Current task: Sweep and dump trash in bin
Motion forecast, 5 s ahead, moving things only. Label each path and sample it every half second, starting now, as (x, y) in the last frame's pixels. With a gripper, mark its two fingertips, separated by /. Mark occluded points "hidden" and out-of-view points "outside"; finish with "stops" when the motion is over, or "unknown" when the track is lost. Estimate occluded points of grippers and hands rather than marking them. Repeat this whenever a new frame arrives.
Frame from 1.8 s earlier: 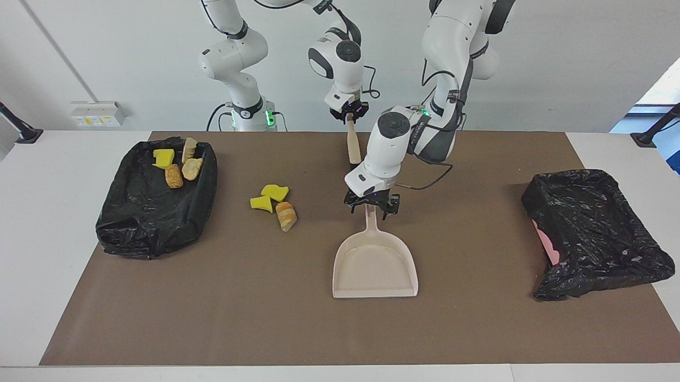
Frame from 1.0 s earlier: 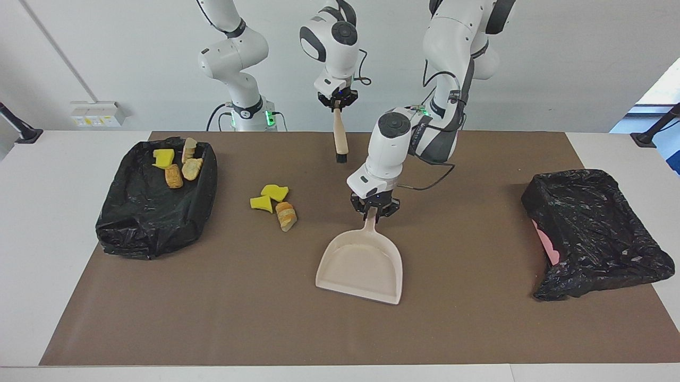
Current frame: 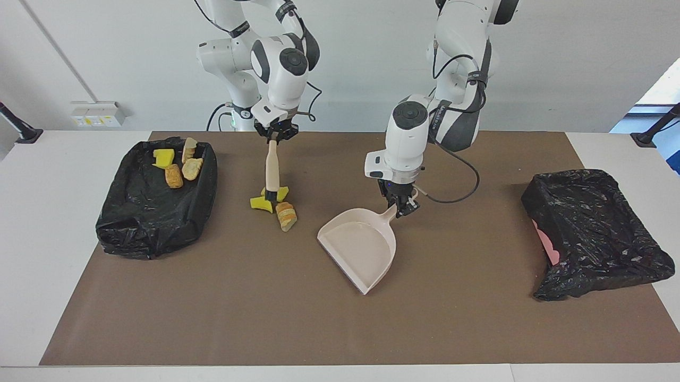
beige dustpan: (360, 244) (361, 222) (354, 205) (349, 199) (349, 197) (353, 202) (359, 210) (361, 211) (361, 210) (374, 210) (409, 208)
beige hand brush: (272, 171) (242, 184) (259, 185) (296, 182) (322, 179) (306, 187) (281, 212) (315, 200) (327, 192) (308, 168) (294, 127)
yellow and green sponge piece: (275, 192) (275, 192) (285, 188) (307, 184) (332, 181) (342, 187) (342, 195) (345, 196) (358, 192) (373, 192) (409, 188)
yellow sponge piece: (261, 204) (261, 204) (275, 201) (318, 198) (344, 200) (352, 208) (358, 214) (363, 215) (373, 218) (387, 220) (423, 218)
bread piece: (286, 215) (286, 215) (291, 216) (298, 220) (302, 222) (302, 222) (305, 221) (340, 211) (356, 208) (370, 209) (404, 205)
robot's left gripper: (392, 209)/(399, 216) (399, 200)/(403, 208) (391, 188)/(393, 196) (385, 183)/(387, 191) (384, 183)/(386, 191) (391, 187)/(394, 194) (395, 189)/(400, 196) (396, 189)/(400, 196) (393, 188)/(397, 195) (404, 192)/(407, 200) (452, 191)/(455, 199)
robot's right gripper: (267, 144)/(274, 145) (235, 155)/(243, 155) (252, 157)/(259, 156) (287, 157)/(294, 155) (327, 157)/(333, 154) (287, 154)/(295, 152) (255, 188)/(262, 186) (299, 174)/(306, 170) (314, 165)/(321, 162) (301, 143)/(309, 143) (292, 96)/(300, 96)

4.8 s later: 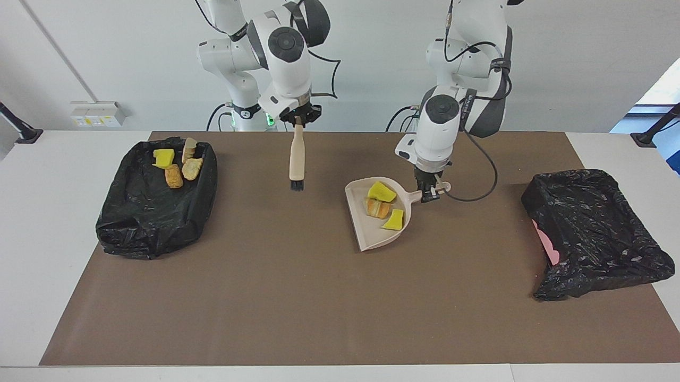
beige dustpan: (380, 210) (448, 203) (524, 197) (587, 193) (639, 186) (651, 182) (621, 189) (573, 202) (488, 221) (414, 237) (365, 260)
beige hand brush: (297, 156) (304, 130) (324, 136) (333, 144) (333, 151) stops
yellow and green sponge piece: (381, 192) (445, 182) (513, 177) (565, 175) (606, 172) (567, 192) hidden hidden (564, 193) stops
yellow sponge piece: (394, 221) (466, 212) (546, 204) (603, 199) (642, 194) (616, 219) hidden hidden (614, 220) stops
bread piece: (377, 209) (443, 200) (515, 195) (572, 192) (615, 189) (577, 214) hidden hidden (579, 215) stops
robot's left gripper: (422, 193)/(426, 201) (495, 180)/(500, 189) (561, 166)/(571, 174) (645, 158)/(657, 165) outside outside outside (615, 162)/(627, 170) (508, 177)/(519, 183) (419, 193)/(430, 196) (363, 210)/(374, 212)
robot's right gripper: (294, 122)/(302, 123) (300, 92)/(308, 92) (333, 109)/(340, 109) (324, 123)/(331, 123) (328, 129)/(334, 129) (327, 130)/(333, 130) (322, 133)/(334, 133) (314, 138)/(339, 137) (292, 152)/(321, 152) (247, 159)/(279, 161) (176, 145)/(210, 150)

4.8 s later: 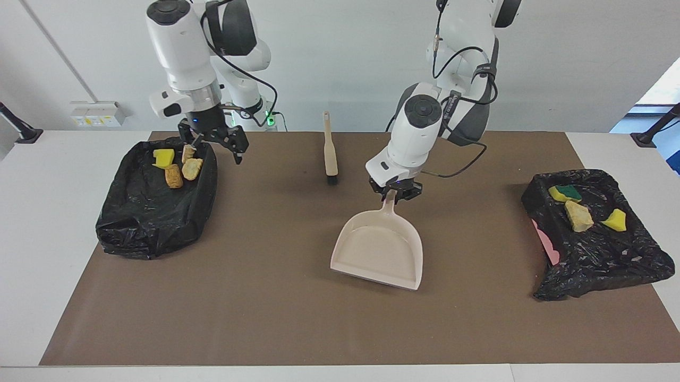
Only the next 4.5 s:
beige dustpan: (379, 245) (350, 277) (347, 283) (343, 278) (349, 280) stops
robot's left gripper: (386, 199)/(396, 201) (347, 229)/(358, 230) (340, 235)/(351, 235) (337, 232)/(347, 232) (340, 234)/(354, 233) (370, 226)/(402, 222) (473, 174)/(511, 179) (519, 127)/(559, 133) (524, 114)/(564, 119) (524, 113)/(564, 119)
robot's right gripper: (207, 157)/(240, 162) (137, 121)/(174, 124) (135, 103)/(174, 103) (137, 105)/(176, 106) stops

